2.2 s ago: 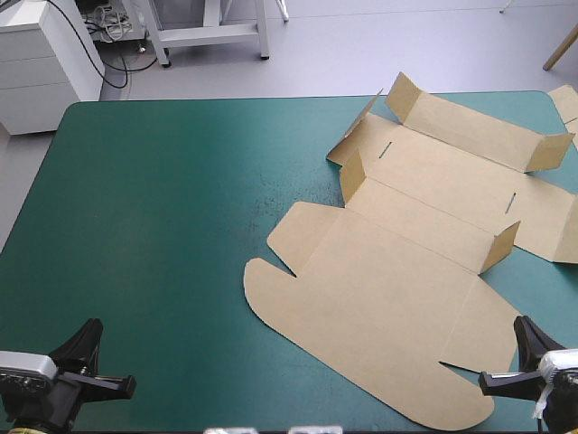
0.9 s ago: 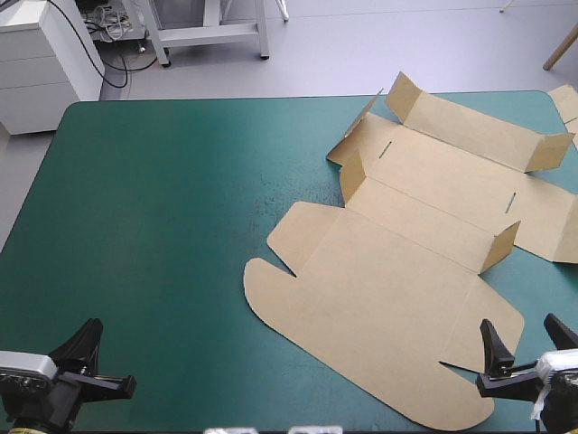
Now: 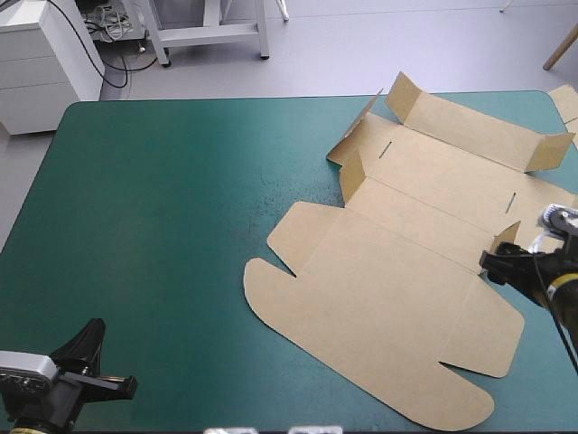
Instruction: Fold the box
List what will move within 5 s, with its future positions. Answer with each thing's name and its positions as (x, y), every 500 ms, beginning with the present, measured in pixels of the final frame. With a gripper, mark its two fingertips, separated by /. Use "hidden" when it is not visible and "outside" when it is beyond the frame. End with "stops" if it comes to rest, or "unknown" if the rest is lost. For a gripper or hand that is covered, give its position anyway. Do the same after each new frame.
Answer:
brown cardboard box: (417, 250) (417, 250) (417, 250) (407, 247) (395, 243) (337, 252) (276, 263) (280, 259) stops
right gripper: (492, 274)/(538, 282) (486, 240)/(529, 255) (482, 246)/(521, 256) (476, 240)/(501, 246) (470, 231)/(478, 233) (385, 212)/(389, 211) (291, 193)/(291, 187) (285, 195)/(284, 186) (283, 206)/(284, 171) (265, 163)/(278, 137) (299, 180)/(325, 157)

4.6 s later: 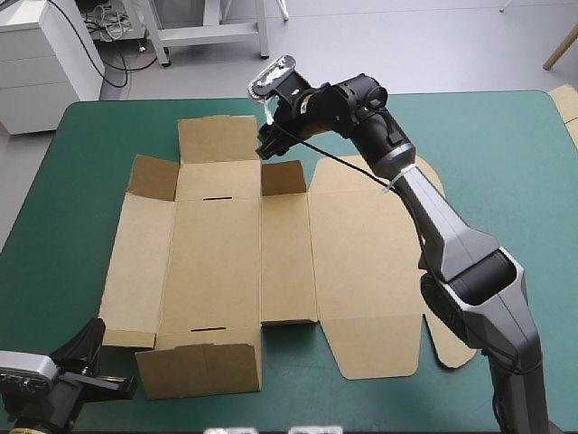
left gripper: (94, 319)/(101, 320) (83, 318)/(113, 320) (72, 317)/(124, 320) (48, 307)/(106, 310) (38, 256)/(91, 250) (70, 243)/(81, 250) (92, 276)/(103, 277) (113, 309)/(124, 304) (124, 301)/(129, 298) (137, 282)/(142, 280) (127, 262)/(134, 256)
right gripper: (262, 155)/(277, 131) (305, 184)/(334, 161) (349, 214)/(391, 191) (411, 274)/(435, 259) (438, 301)/(444, 298) (453, 322)/(459, 320) stops

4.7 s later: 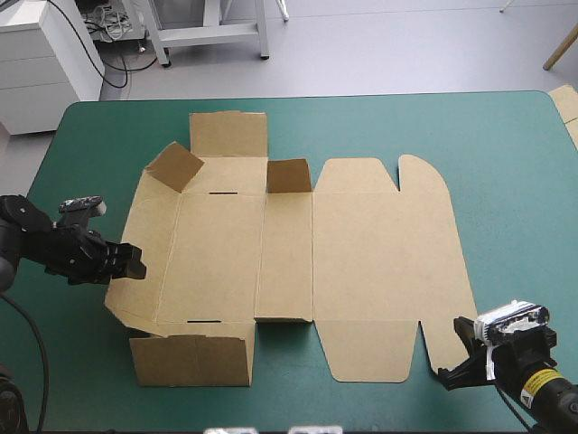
brown cardboard box: (282, 256) (281, 256) (280, 256) (280, 256) (280, 256) (280, 256) (280, 256) (280, 256) (281, 256) (282, 256) (291, 267)
left gripper: (142, 274)/(146, 271) (118, 255)/(127, 247) (94, 237)/(107, 223) (64, 235)/(70, 217) (73, 233)/(80, 219) (96, 237)/(108, 226) (116, 244)/(129, 235) (131, 250)/(139, 244) (145, 256)/(150, 253) (154, 244)/(159, 241) (193, 213)/(197, 209)

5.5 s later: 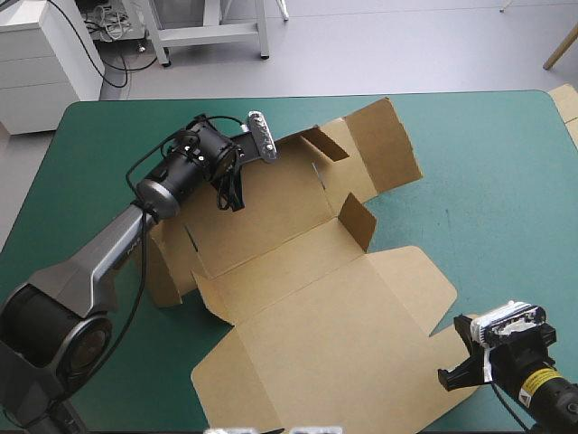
brown cardboard box: (300, 272) (314, 275) (320, 276) (319, 283) (317, 293) (316, 295) (316, 295) (316, 295) (316, 295) (316, 295) (311, 296)
left gripper: (222, 182)/(226, 180) (254, 169)/(257, 167) (272, 168)/(275, 164) (276, 178)/(278, 174) (276, 192)/(278, 187) stops
right gripper: (455, 317)/(461, 316) (455, 317)/(461, 315) (455, 316)/(461, 315) (455, 316)/(461, 314) (455, 316)/(461, 314) (436, 323)/(482, 305) (443, 226)/(506, 220) (434, 158)/(492, 155) (422, 129)/(477, 127) (411, 155)/(465, 152) (419, 185)/(471, 180)

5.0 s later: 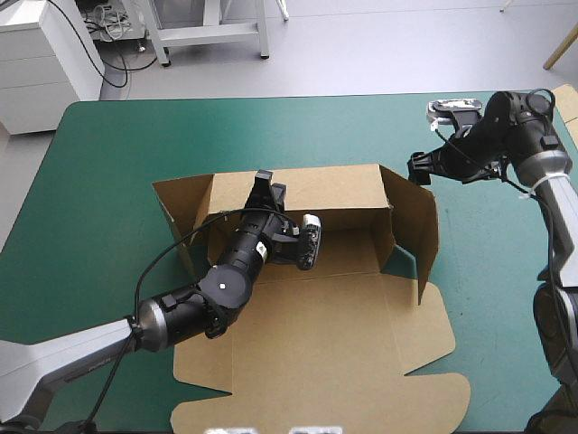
brown cardboard box: (312, 296) (309, 297) (307, 297) (306, 297) (306, 297) (303, 297) (308, 294) (313, 269) (319, 257) (320, 261) (320, 261)
left gripper: (275, 194)/(278, 189) (275, 194)/(278, 189) (275, 194)/(278, 189) (275, 194)/(278, 189) (275, 194)/(278, 189) (275, 196)/(278, 187) (283, 210)/(286, 183) (290, 219)/(292, 182) (291, 226)/(289, 192) (213, 211)/(230, 198) (112, 187)/(118, 167)
right gripper: (419, 184)/(471, 179) (425, 213)/(469, 208) (395, 242)/(431, 235) (367, 252)/(409, 234) (357, 235)/(401, 220) (374, 221)/(381, 218) (374, 214)/(381, 211) (380, 186)/(386, 183) (382, 168)/(388, 165) stops

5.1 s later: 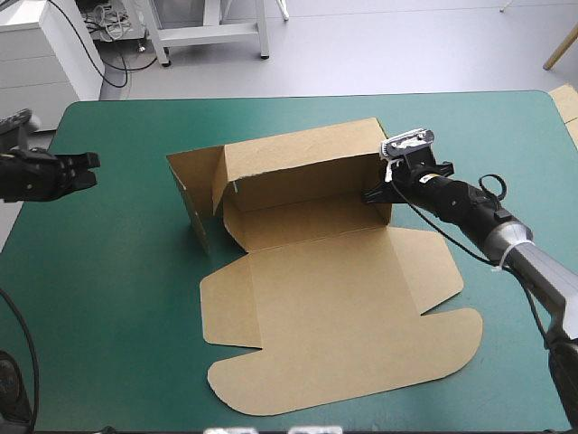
brown cardboard box: (320, 261) (316, 278) (312, 294) (309, 310) (313, 300) (309, 297) (308, 297) (308, 297) (309, 297) stops
left gripper: (94, 183)/(98, 161) (79, 178)/(87, 173) (64, 174)/(76, 185) (49, 170)/(66, 197) (50, 166)/(68, 193) stops
right gripper: (381, 169)/(387, 165) (381, 187)/(387, 184) (380, 204)/(386, 202) (379, 221)/(386, 220) (372, 208)/(380, 207) (360, 195)/(389, 192) (365, 177)/(410, 172) (391, 198)/(441, 192) (389, 209)/(425, 205) (382, 219)/(403, 216) (376, 227)/(383, 225)

